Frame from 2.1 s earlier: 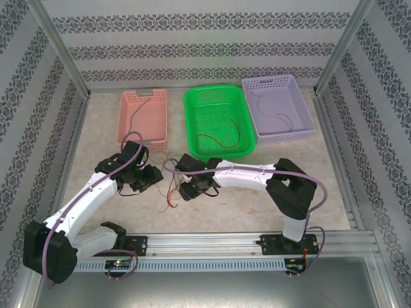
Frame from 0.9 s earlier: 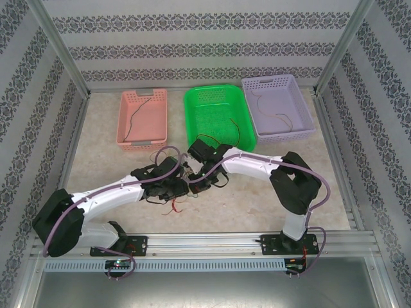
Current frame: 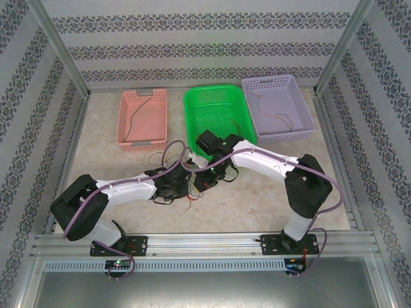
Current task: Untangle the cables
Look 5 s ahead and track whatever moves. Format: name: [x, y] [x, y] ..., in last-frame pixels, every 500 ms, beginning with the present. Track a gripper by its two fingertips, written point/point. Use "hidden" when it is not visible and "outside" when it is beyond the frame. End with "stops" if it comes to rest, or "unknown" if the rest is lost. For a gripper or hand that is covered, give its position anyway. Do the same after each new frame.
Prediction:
dark green cable: [193, 182] [200, 175] [204, 163] [204, 154] [204, 153] [205, 152] [206, 150] [208, 142] [210, 136] [206, 125] [207, 129]
robot's left gripper: [182, 192]/[183, 191] [176, 182]/[182, 179] [178, 158]/[186, 150] [193, 148]/[199, 140] [199, 147]/[203, 142] [200, 147]/[205, 141] [203, 148]/[204, 147] [196, 150]/[196, 150] [197, 152]/[197, 152] [179, 144]/[183, 133] [203, 130]/[213, 133]
robot's right gripper: [198, 191]/[198, 191] [208, 195]/[208, 195] [215, 171]/[215, 171] [210, 164]/[210, 164] [209, 164]/[209, 164] [211, 161]/[211, 161] [211, 159]/[211, 159] [224, 145]/[225, 145] [232, 138]/[232, 139] [235, 116]/[235, 116] [222, 124]/[223, 124]

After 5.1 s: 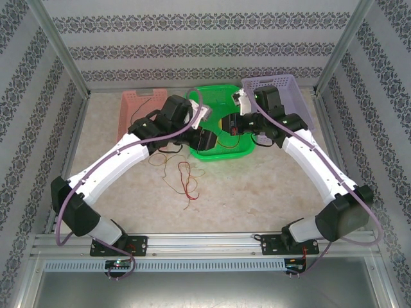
dark green cable: [207, 131] [202, 140] [187, 137] [161, 120] [159, 119] stops
red cable: [187, 182] [187, 182] [187, 182] [187, 182] [187, 182] [187, 182] [187, 182] [187, 182] [187, 182] [195, 175] [219, 173]
robot's left gripper: [206, 136]/[216, 141] [216, 143]/[216, 143] [204, 136]/[204, 136] [154, 109]/[154, 109] [154, 113]/[154, 113] [148, 105]/[157, 106] [151, 132]/[160, 128] [167, 183]/[175, 178] [167, 188]/[174, 183] [162, 186]/[162, 186] [150, 184]/[150, 184]
robot's right gripper: [220, 124]/[221, 124] [219, 122]/[219, 122] [218, 116]/[226, 119] [226, 120]/[235, 123] [230, 128]/[240, 131] [231, 129]/[240, 132] [227, 144]/[237, 145] [203, 200]/[212, 196] [195, 197]/[202, 195] [203, 187]/[203, 187] [257, 166]/[257, 166]

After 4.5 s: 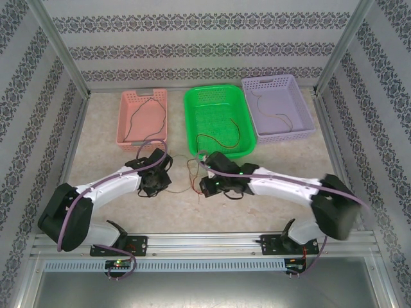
red cable: [195, 175] [219, 173] [245, 153] [270, 103] [250, 104] [211, 123] [212, 121] [211, 123] [228, 126] [244, 130] [231, 100]
robot's left gripper: [163, 186]/[163, 186] [150, 184]/[150, 184] [148, 184]/[148, 184] [148, 172]/[157, 167] [177, 131]/[186, 123] [199, 131]/[210, 127] [190, 140]/[203, 136] [195, 152]/[196, 152] [202, 184]/[202, 184] [212, 185]/[212, 186] [200, 154]/[216, 166]
robot's right gripper: [203, 188]/[203, 188] [256, 167]/[257, 167] [292, 141]/[292, 141] [287, 117]/[288, 117] [253, 122]/[253, 122] [235, 131]/[235, 131] [233, 132]/[234, 132] [244, 123]/[244, 123] [274, 88]/[275, 88] [271, 84]/[271, 85] [275, 68]/[275, 68]

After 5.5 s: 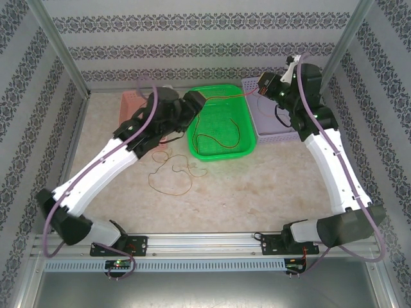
red cable: [214, 109] [214, 113] [225, 109] [232, 111] [230, 121] [228, 130] [220, 134] [216, 136] stops
robot's left gripper: [192, 114]/[202, 100] [212, 111]/[213, 106] [214, 90]/[214, 90] [238, 89]/[238, 89] [238, 84]/[238, 84] [224, 113]/[228, 109] [207, 113]/[214, 110] [198, 125]/[206, 121] [215, 136]/[225, 130] [227, 144]/[234, 140] [230, 148]/[235, 145]
robot's right gripper: [262, 78]/[262, 78] [246, 92]/[246, 92] [254, 97]/[265, 103] [281, 106]/[291, 114] [278, 112]/[288, 120] [274, 116]/[284, 123] [273, 119]/[283, 126] [266, 127]/[275, 134] [261, 139]/[271, 144] [265, 142]/[275, 147] [264, 147]/[274, 152]

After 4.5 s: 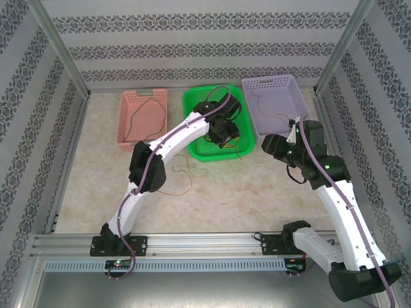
red cable: [216, 136] [216, 136] [217, 136] [216, 133] [214, 130] [213, 127] stops
yellow cable: [176, 173] [176, 173] [176, 173] [176, 173] [176, 173] [176, 173] [176, 173] [176, 173] [176, 173] [172, 176] [170, 179]
robot's left gripper: [227, 144]/[234, 139] [230, 148]/[235, 145] [231, 150]/[235, 147] [233, 146]/[233, 146] [226, 132]/[226, 131] [223, 138]/[232, 130] [179, 121]/[188, 113] [164, 180]/[174, 172] [178, 179]/[182, 170] [177, 178]/[177, 177] [165, 184]/[165, 184]
robot's right gripper: [265, 142]/[275, 147] [264, 147]/[274, 152] [264, 147]/[274, 152] [262, 148]/[273, 153] [262, 148]/[272, 153] [261, 148]/[271, 153] [247, 152]/[258, 154] [225, 176]/[235, 174] [226, 174]/[236, 172] [218, 182]/[228, 179] [203, 181]/[214, 177]

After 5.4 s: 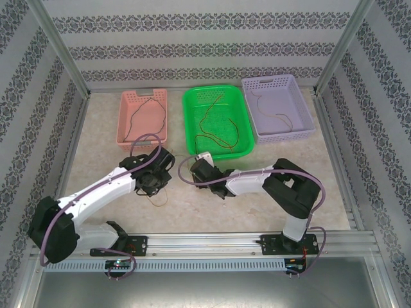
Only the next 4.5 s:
yellow cable: [168, 176] [164, 167] [196, 162] [230, 123] [230, 119] [231, 122] [235, 118] [242, 121] [269, 123] [295, 98]
robot's left gripper: [161, 183]/[161, 183] [145, 169]/[145, 169] [110, 144]/[110, 144] [118, 170]/[118, 170] [99, 184]/[99, 184] [81, 179]/[81, 179] [82, 188]/[82, 188] [93, 187]/[93, 187] [159, 139]/[159, 139] [240, 96]/[240, 96]
robot's right gripper: [198, 175]/[208, 172] [208, 170]/[209, 170] [272, 122]/[272, 122] [330, 58]/[330, 59] [370, 39]/[370, 40] [399, 30]/[399, 30] outside outside outside outside

